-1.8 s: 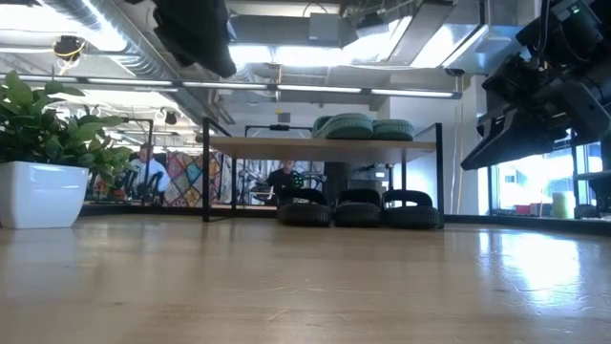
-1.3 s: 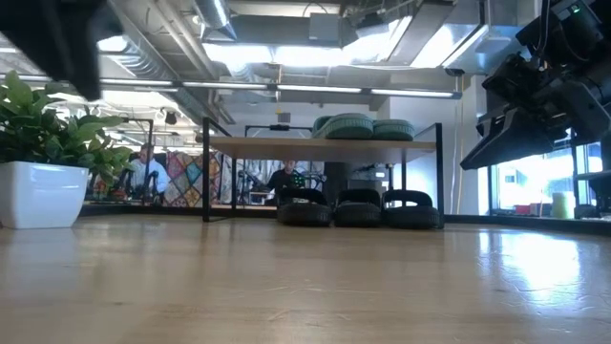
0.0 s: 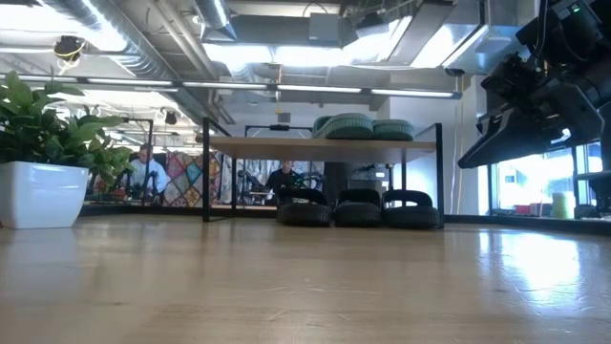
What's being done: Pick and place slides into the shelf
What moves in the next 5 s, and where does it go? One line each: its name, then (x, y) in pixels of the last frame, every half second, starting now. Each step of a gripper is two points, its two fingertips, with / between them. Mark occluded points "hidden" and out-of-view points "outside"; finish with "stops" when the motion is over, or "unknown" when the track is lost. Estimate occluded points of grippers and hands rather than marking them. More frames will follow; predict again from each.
black slide sandal: hidden hidden hidden hidden hidden (171, 48) (204, 108) (238, 168) (237, 184) (237, 199) (239, 204)
robot's left gripper: outside outside outside outside outside (225, 50)/(225, 50) (235, 118)/(235, 118) (243, 165)/(243, 166) (236, 185)/(236, 185) (238, 186)/(238, 192) (243, 187)/(243, 193)

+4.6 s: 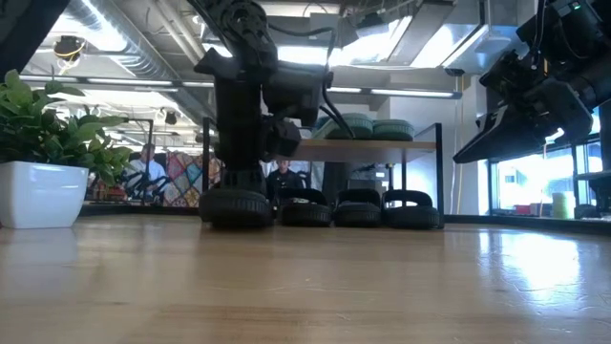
robot's left gripper: (241, 186)/(241, 192) (243, 187)/(243, 194) (241, 185)/(241, 201) (245, 162)/(246, 176) (254, 150)/(248, 141) (229, 220)/(221, 220) (238, 222)/(237, 225) (243, 216)/(245, 222) (242, 216)/(241, 217) (272, 55)/(265, 40) (207, 57)/(200, 42)
robot's right gripper: (459, 159)/(454, 160) (459, 159)/(454, 160) (459, 159)/(454, 160) (459, 160)/(454, 161) (460, 160)/(455, 161) (460, 160)/(455, 161) (460, 160)/(455, 161) (460, 160)/(455, 161) (460, 160)/(455, 161) (454, 150)/(449, 152) (455, 114)/(451, 118)

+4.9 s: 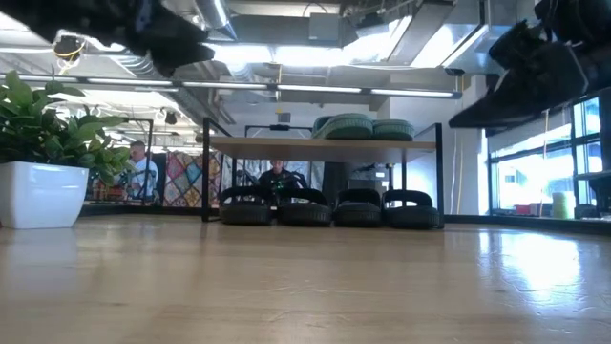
robot's left gripper: (216, 56)/(209, 41) (185, 72)/(178, 59) (165, 82)/(160, 72) (161, 103)/(159, 96) stops
robot's right gripper: (453, 123)/(449, 126) (473, 111)/(468, 116) (484, 101)/(478, 106) stops

